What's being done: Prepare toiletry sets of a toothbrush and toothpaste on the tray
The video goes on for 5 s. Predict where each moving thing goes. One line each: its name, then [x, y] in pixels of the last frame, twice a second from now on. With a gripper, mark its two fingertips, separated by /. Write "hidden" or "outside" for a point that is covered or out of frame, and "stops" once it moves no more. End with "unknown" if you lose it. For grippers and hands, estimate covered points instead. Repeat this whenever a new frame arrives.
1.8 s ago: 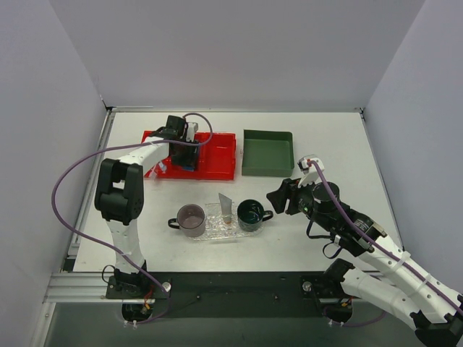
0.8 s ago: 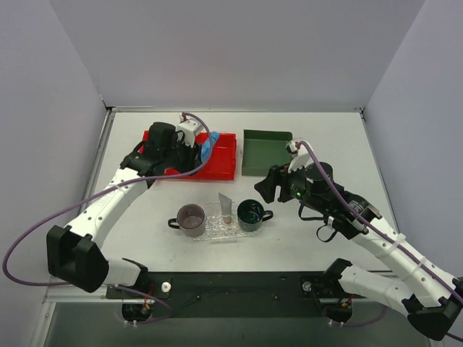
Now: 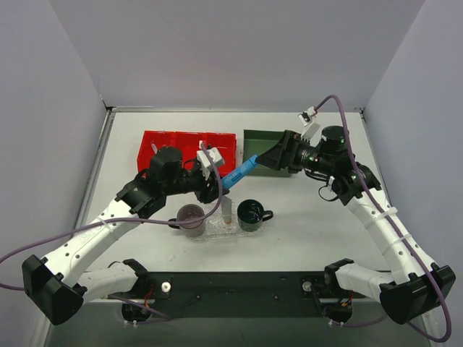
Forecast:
blue toothpaste tube: [239, 173] [242, 178] [243, 178] [244, 178] [246, 179] [248, 181] [250, 185] [252, 194] [250, 195] [249, 193] [246, 188]
robot's left gripper: [223, 179]/[229, 190] [227, 181]/[233, 193] [228, 182]/[234, 194] [228, 182]/[234, 195] [229, 183]/[235, 195] [229, 185]/[236, 197] [229, 186]/[236, 199] [235, 196]/[239, 209] [235, 196]/[239, 209] [235, 195]/[239, 208] [225, 179]/[238, 200]
robot's right gripper: [258, 160]/[268, 161] [253, 163]/[260, 165] [254, 166]/[259, 168] [258, 165]/[263, 166] [259, 166]/[261, 167] [260, 168]/[263, 170] [260, 169]/[265, 173] [261, 177]/[268, 178] [261, 188]/[268, 188] [259, 189]/[262, 189] [259, 184]/[261, 184]

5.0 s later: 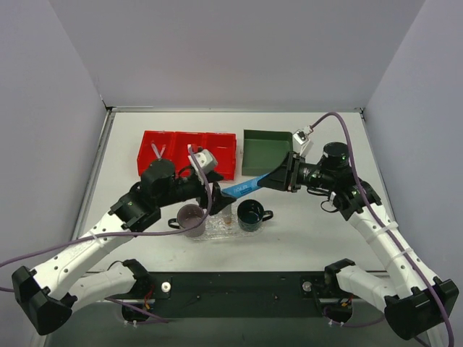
blue toothpaste tube: [246, 188] [247, 183] [248, 178] [248, 178] [230, 176] [196, 195] [186, 205] [193, 202] [201, 201] [205, 202] [207, 201]
robot's left gripper: [223, 177]/[237, 197] [216, 181]/[228, 183] [230, 180]/[232, 180] [230, 180]/[230, 180] [212, 177]/[212, 177] [184, 192]/[184, 192] [173, 204]/[173, 204] [186, 197]/[186, 197] [194, 197]/[194, 197] [199, 197]/[199, 197] [202, 196]/[202, 196]
robot's right gripper: [259, 183]/[261, 183] [262, 177]/[263, 176] [264, 176]/[264, 175] [264, 177]/[264, 175] [264, 179]/[269, 173] [280, 182]/[293, 178] [289, 187]/[306, 182] [297, 193]/[315, 188] [300, 195]/[318, 190] stops

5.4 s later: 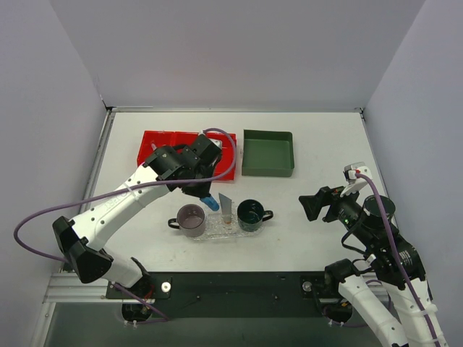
blue toothpaste tube: [208, 200] [207, 201] [207, 203] [209, 204] [210, 204] [211, 205] [211, 206] [212, 207] [212, 208] stops
robot's left gripper: [203, 195]/[203, 195] [203, 196]/[203, 196] [203, 197]/[203, 197] [204, 198]/[204, 198] [206, 198]/[206, 198] [207, 198]/[207, 198] [208, 199]/[208, 199] [209, 199]/[210, 199] [207, 201]/[211, 202] [206, 199]/[214, 202] [201, 194]/[217, 201]

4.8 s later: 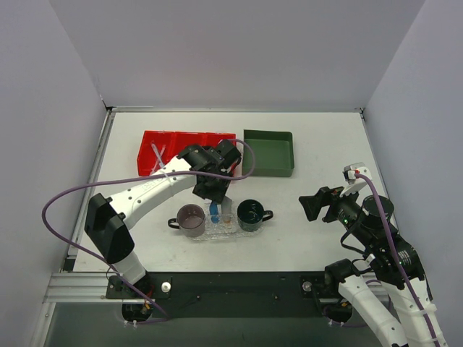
wrapped light blue toothbrush: [159, 158] [159, 158] [159, 158] [159, 158] [160, 158] [161, 160] hidden [195, 152] [223, 176] [242, 194] [243, 198]
robot's left gripper: [204, 197]/[216, 203] [188, 187]/[207, 196] [150, 170]/[165, 167] [156, 168]/[169, 166] [159, 170]/[167, 169] [164, 171]/[164, 171] [158, 159]/[158, 159] [192, 166]/[192, 166] [226, 188]/[226, 188] [231, 200]/[231, 200] [230, 203]/[230, 203]
robot's right gripper: [301, 196]/[320, 191] [302, 196]/[321, 191] [303, 195]/[322, 191] [303, 194]/[322, 191] [303, 194]/[322, 190] [303, 193]/[323, 190] [300, 189]/[318, 185] [274, 189]/[286, 178] [243, 211]/[250, 192] [244, 207]/[250, 187] [241, 206]/[246, 189]

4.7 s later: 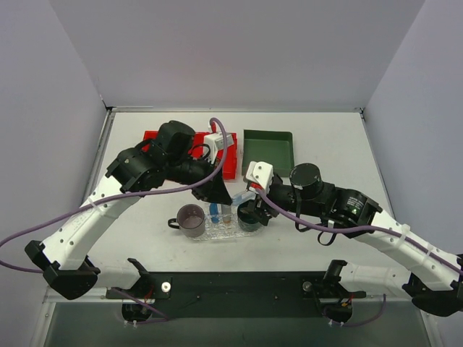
wrapped light blue toothbrush: [243, 197] [244, 199] [246, 202] [253, 204] [254, 197] [251, 200] [249, 200] [246, 204] stops
robot's left gripper: [231, 202]/[231, 202] [231, 203]/[231, 203] [233, 200]/[234, 201] [222, 177]/[235, 186] [241, 188]/[245, 210] [251, 200]/[251, 213] [251, 209]/[251, 212] [246, 214]/[246, 217] [246, 215]/[246, 217] [246, 215]/[246, 217] [245, 209]/[246, 222]
robot's right gripper: [241, 207]/[247, 188] [241, 204]/[244, 193] [242, 203]/[243, 201] [249, 206]/[249, 206] [257, 193]/[257, 193] [250, 200]/[250, 200] [249, 203]/[253, 194] [254, 193]/[264, 178] [249, 192]/[255, 182] [248, 192]/[252, 185] [250, 190]/[251, 187]

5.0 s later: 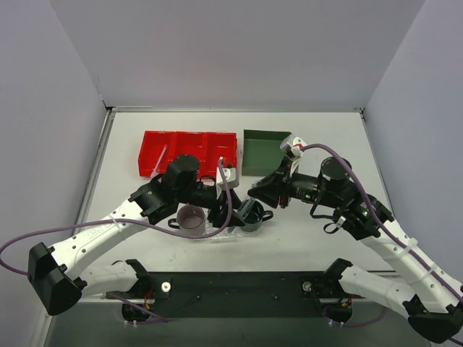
wrapped light blue toothbrush: [245, 207] [254, 210] [245, 215] [242, 213] [242, 213] [241, 213] [240, 213] hidden hidden hidden hidden
robot's left gripper: [245, 208]/[246, 223] [212, 168]/[222, 183] [176, 156]/[195, 160] stops
robot's right gripper: [250, 190]/[251, 187] [259, 197]/[261, 193] [240, 210]/[242, 206] [235, 205]/[238, 202] [235, 207]/[238, 204] [233, 210]/[236, 207] [231, 211]/[234, 208] [227, 210]/[230, 207] [226, 212]/[229, 209] stops

